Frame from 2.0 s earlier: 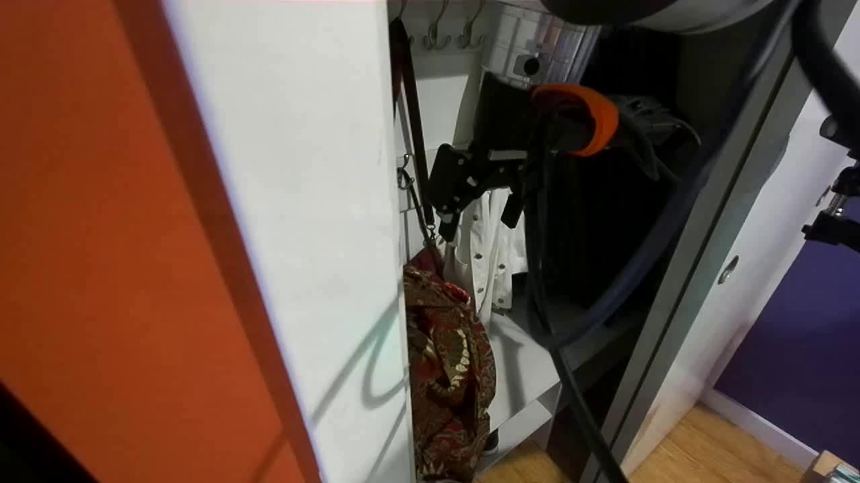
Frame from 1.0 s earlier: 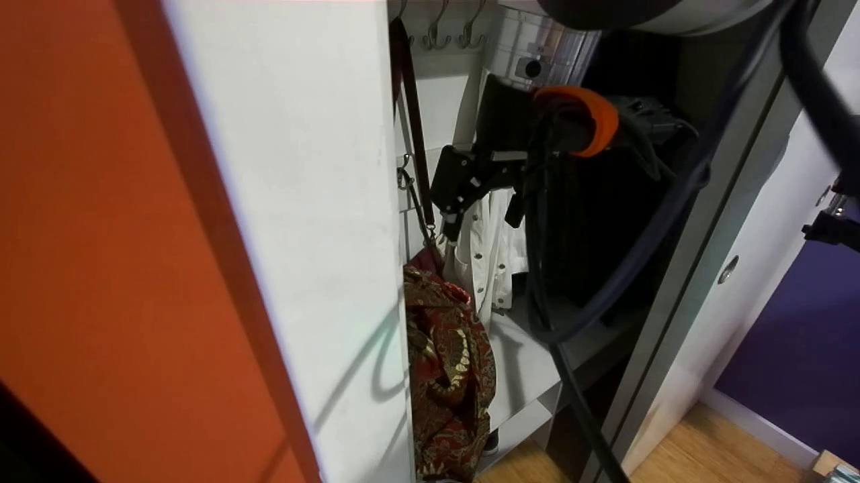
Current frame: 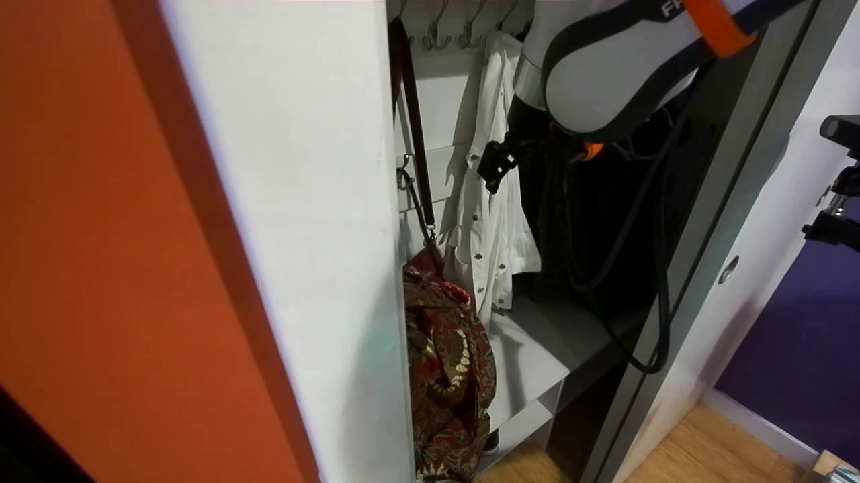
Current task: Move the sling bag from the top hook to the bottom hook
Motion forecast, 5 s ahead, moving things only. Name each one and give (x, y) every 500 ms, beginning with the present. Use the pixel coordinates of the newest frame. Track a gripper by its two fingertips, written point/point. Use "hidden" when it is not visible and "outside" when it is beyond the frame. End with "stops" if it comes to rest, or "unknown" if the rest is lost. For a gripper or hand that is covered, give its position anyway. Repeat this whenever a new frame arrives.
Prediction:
gripper: (533, 169)/(494, 189) (532, 168)/(492, 189) (514, 156)/(474, 171) (480, 146)/(442, 155) (447, 135)/(411, 142) (419, 127)/(382, 135) (407, 121)/(371, 130) (407, 115)/(371, 123) (399, 100)/(366, 106) (397, 92)/(383, 95) (382, 84)/(381, 85)

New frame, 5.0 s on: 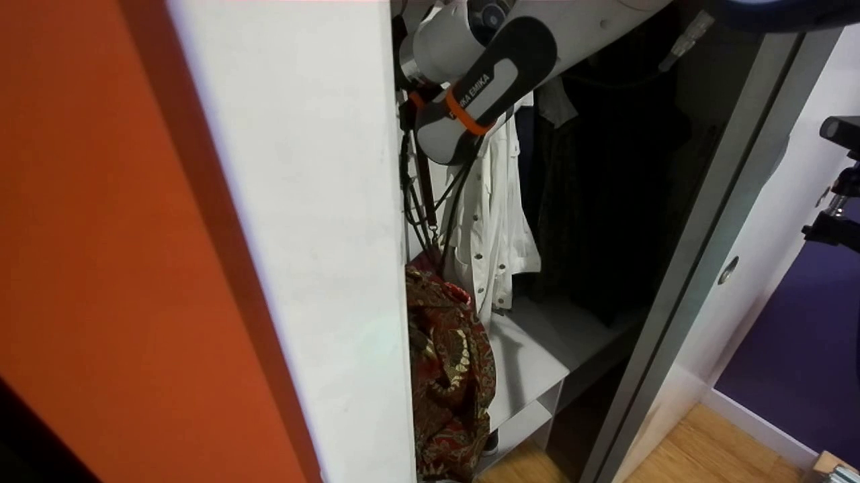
gripper: (382, 84)/(381, 85) (382, 54)/(382, 54) (381, 38)/(381, 38) (402, 16)/(402, 16) (404, 10)/(404, 10) (404, 6)/(404, 6) (403, 2)/(403, 2) outside outside outside (431, 2)/(431, 2)

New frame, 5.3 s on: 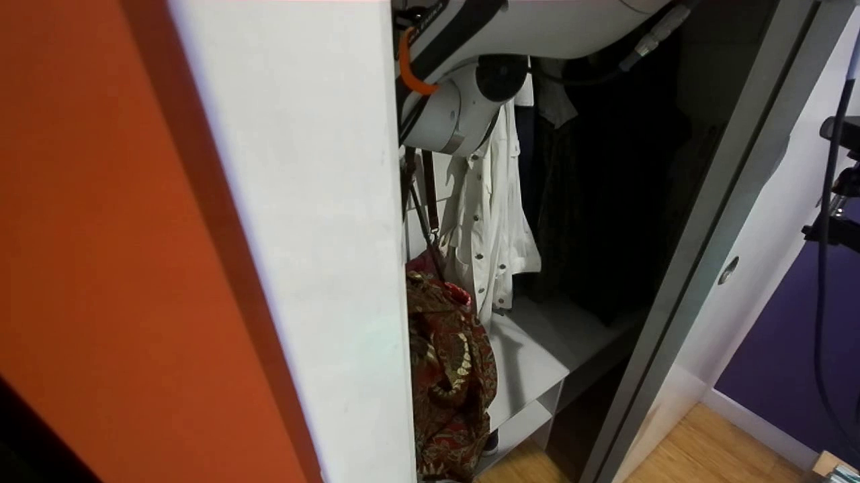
gripper: (416, 18)/(416, 18) (391, 33)/(391, 33) (393, 39)/(393, 39) (375, 44)/(375, 44) (371, 28)/(371, 28) (377, 18)/(377, 18) (371, 24)/(371, 24) (367, 27)/(367, 27) (367, 30)/(356, 29) (386, 33)/(355, 29) (369, 31)/(360, 29)

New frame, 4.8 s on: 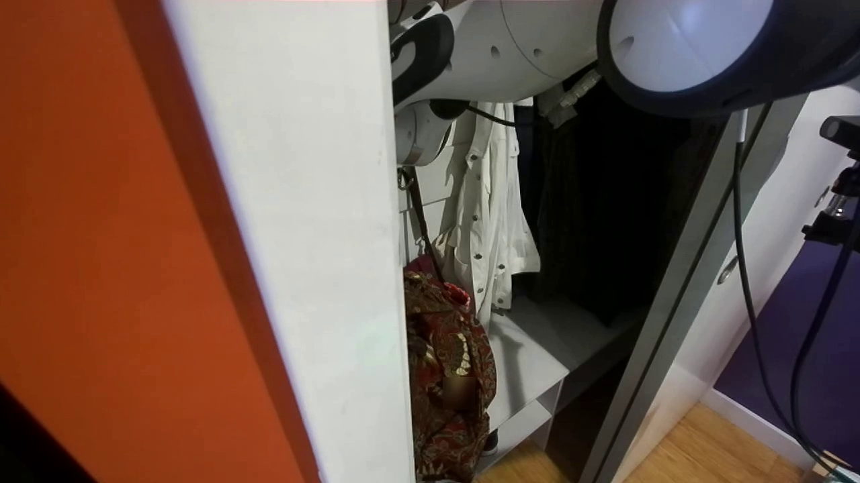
gripper: (375, 33)/(356, 29) (366, 31)/(365, 31) (363, 33)/(363, 33) (356, 32)/(354, 32) (358, 36)/(340, 37) (359, 37)/(341, 37) stops

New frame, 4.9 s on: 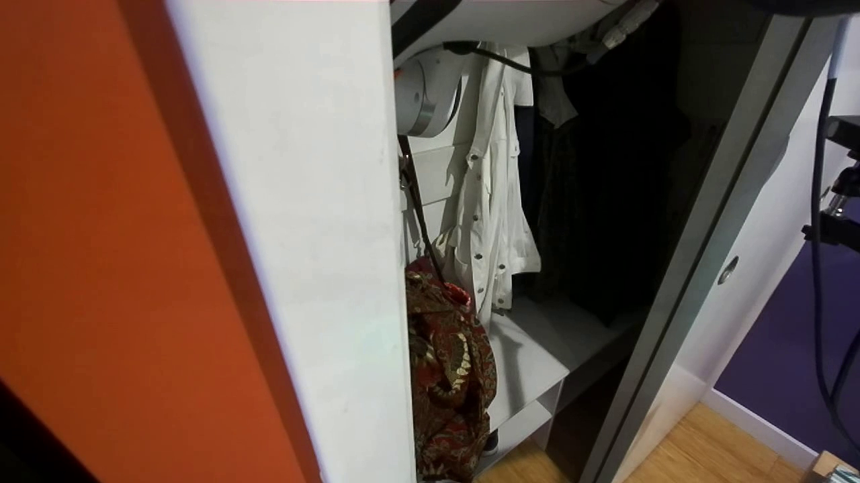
dark red sling bag: (419, 263) (419, 263) (419, 263) (420, 265) (423, 270) (426, 275) (429, 282) (429, 291) (429, 298) (427, 314) (428, 327)
gripper: (364, 42)/(344, 34) (362, 43)/(342, 33) (364, 43)/(345, 31) (367, 47)/(349, 34) (383, 53)/(365, 42) (396, 77)/(377, 68) (401, 91)/(383, 85) (385, 99)/(366, 95) (394, 107)/(377, 104) (390, 134)/(374, 130) (407, 149)/(390, 146)

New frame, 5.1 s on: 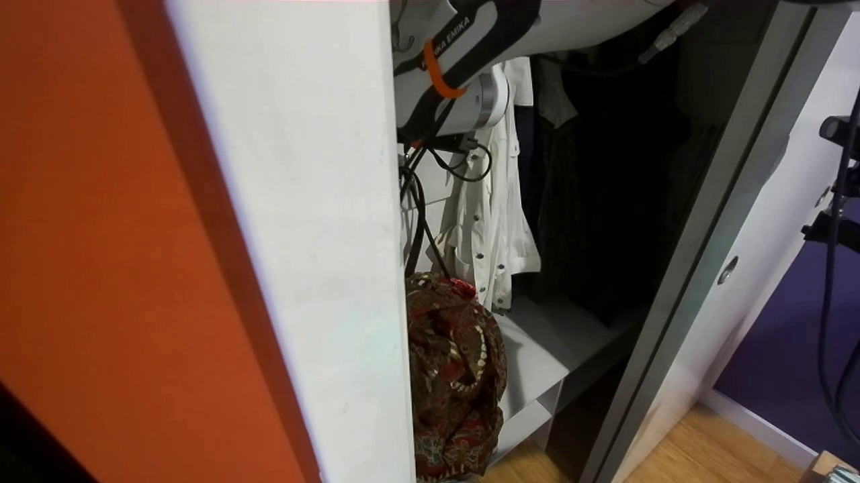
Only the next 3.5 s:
gripper: (407, 150)/(390, 147) (395, 149)/(376, 146) (410, 143)/(391, 142) (421, 150)/(402, 151) (424, 165)/(405, 167) (450, 175)/(431, 181) (463, 162)/(445, 170) (471, 142)/(452, 149)

